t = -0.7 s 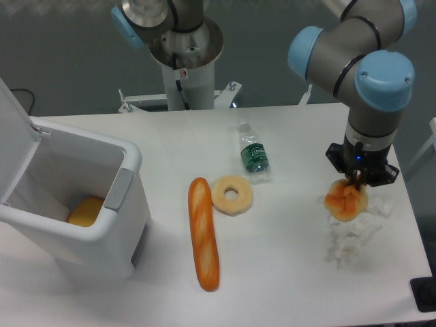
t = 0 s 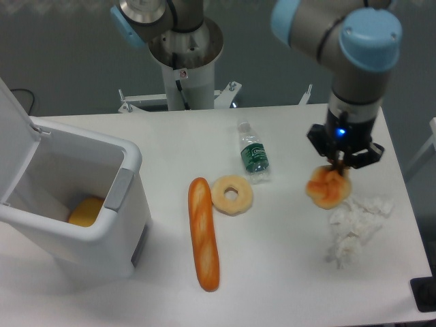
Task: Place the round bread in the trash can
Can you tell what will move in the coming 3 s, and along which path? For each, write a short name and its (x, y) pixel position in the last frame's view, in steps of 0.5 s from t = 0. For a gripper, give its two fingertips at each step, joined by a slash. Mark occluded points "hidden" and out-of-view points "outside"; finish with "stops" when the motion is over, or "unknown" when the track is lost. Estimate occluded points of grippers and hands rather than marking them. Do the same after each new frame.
round knotted bread roll: (328, 187) (229, 176) (142, 170) (100, 180) (79, 200) (86, 209) (85, 208)
gripper: (340, 176)/(340, 176) (236, 168)/(236, 168) (152, 150)/(152, 150) (88, 159)/(88, 159) (84, 166)/(65, 153) (114, 172)/(73, 147) (264, 176)/(224, 159)

